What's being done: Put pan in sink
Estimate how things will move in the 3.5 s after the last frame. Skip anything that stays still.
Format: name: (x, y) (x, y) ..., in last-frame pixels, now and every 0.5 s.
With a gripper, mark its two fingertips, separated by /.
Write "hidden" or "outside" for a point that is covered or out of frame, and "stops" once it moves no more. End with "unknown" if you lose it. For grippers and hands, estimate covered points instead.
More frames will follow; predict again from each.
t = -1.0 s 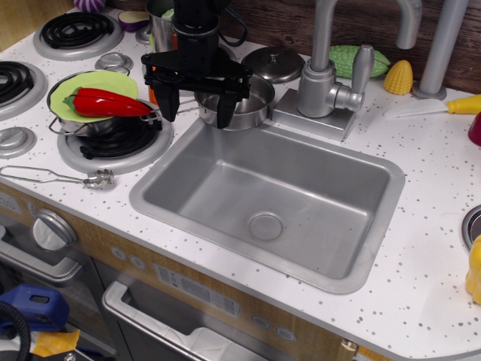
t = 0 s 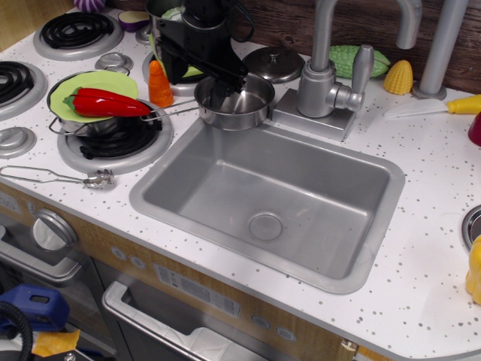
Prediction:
small silver pan: (232, 102) (232, 102) (232, 102) (231, 103) (225, 109) (220, 125) (247, 149) (250, 149)
black gripper: (175, 83)/(215, 108) (199, 95)/(236, 119) (223, 107)/(257, 131) (243, 121)/(262, 136) (253, 135)/(259, 140) (260, 146)/(266, 149) (285, 168)/(291, 171) (292, 171)/(299, 175)

